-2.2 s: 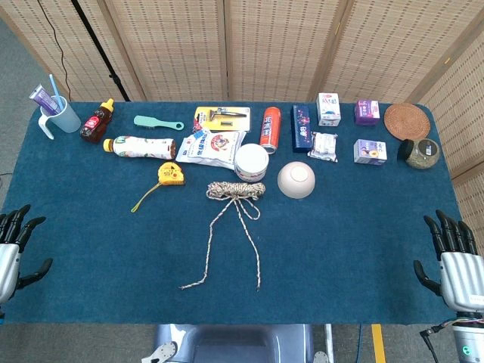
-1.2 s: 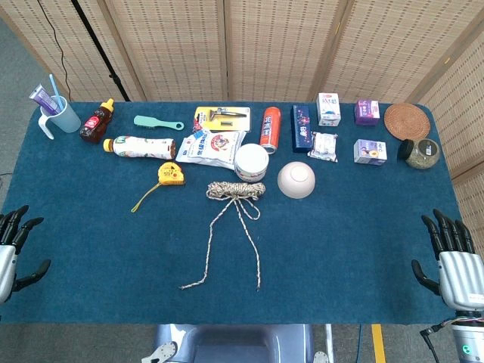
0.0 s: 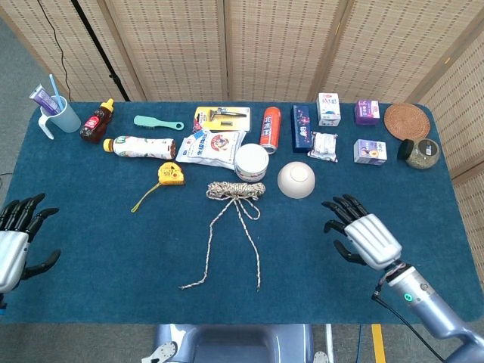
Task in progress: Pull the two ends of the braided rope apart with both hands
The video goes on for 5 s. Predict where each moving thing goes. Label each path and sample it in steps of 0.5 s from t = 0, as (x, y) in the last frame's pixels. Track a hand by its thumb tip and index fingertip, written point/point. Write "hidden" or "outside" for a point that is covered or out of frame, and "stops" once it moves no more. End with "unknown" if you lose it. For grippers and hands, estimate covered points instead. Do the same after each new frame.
right robot hand: (336, 241)/(326, 231) (302, 246)/(292, 240) (283, 254)/(273, 248) (272, 264)/(262, 256) (262, 265)/(252, 256) (257, 264)/(248, 256) (257, 261)/(250, 256) (258, 260)/(252, 257) stops

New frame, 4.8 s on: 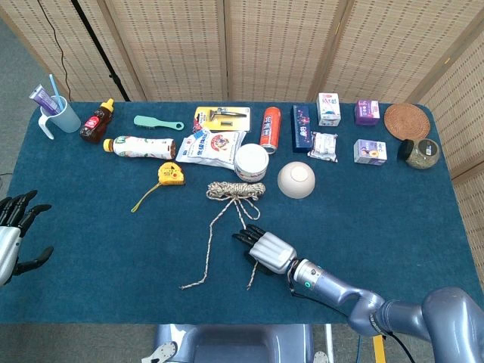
left robot hand: (52, 247)/(51, 206) (51, 247)/(50, 206) (51, 246)/(50, 205) (72, 246)/(78, 210) (117, 249)/(127, 230) (152, 253)/(161, 244) (174, 256)/(182, 250) (194, 257)/(202, 255) (204, 258)/(211, 257) (208, 258)/(214, 257) (209, 257)/(214, 257)
right robot hand: (256, 262)/(253, 259) (256, 262)/(252, 259) (255, 262)/(252, 259) (257, 259)/(253, 256) (260, 257)/(257, 254) (264, 255)/(261, 252) (268, 252)/(265, 249) (272, 249)/(269, 246) (274, 248)/(272, 244) stops

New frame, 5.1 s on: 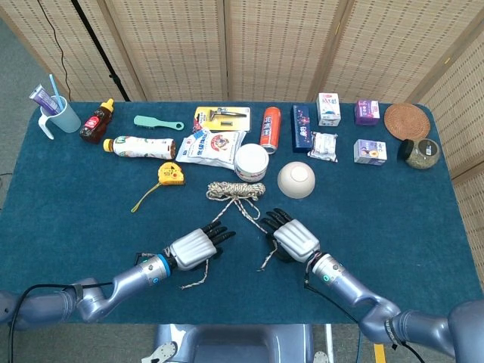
braided rope bundle: (235, 204) (236, 204) (236, 204) (236, 204) (236, 204) (236, 204) (235, 203) (231, 208) (220, 224) (210, 234) (210, 233)
left robot hand: (209, 257)/(214, 257) (211, 256)/(215, 256) (211, 256)/(215, 256) (211, 257)/(215, 257) (211, 257)/(215, 257) (208, 253)/(211, 253) (198, 241)/(201, 241) (172, 222)/(176, 222) (134, 205)/(138, 203) (102, 194)/(105, 190) (76, 184)/(79, 180)
right robot hand: (276, 247)/(274, 243) (277, 246)/(275, 242) (277, 246)/(275, 242) (278, 246)/(276, 242) (279, 245)/(277, 241) (280, 244)/(278, 240) (281, 241)/(279, 237) (289, 235)/(286, 231) (306, 229)/(304, 224) (326, 222)/(325, 218) (346, 216)/(344, 212)

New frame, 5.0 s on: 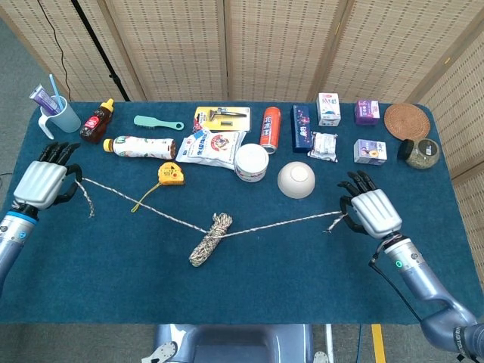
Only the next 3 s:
left robot hand: (76, 184)/(79, 180) (71, 179)/(73, 176) (99, 189)/(106, 175) (128, 206)/(141, 173) (95, 219)/(103, 172) (45, 245)/(41, 196) (21, 271)/(12, 222)
right robot hand: (346, 216)/(344, 212) (351, 214)/(349, 210) (332, 219)/(324, 205) (317, 223)/(301, 194) (348, 223)/(338, 180) (389, 235)/(388, 197) (415, 256)/(419, 218)

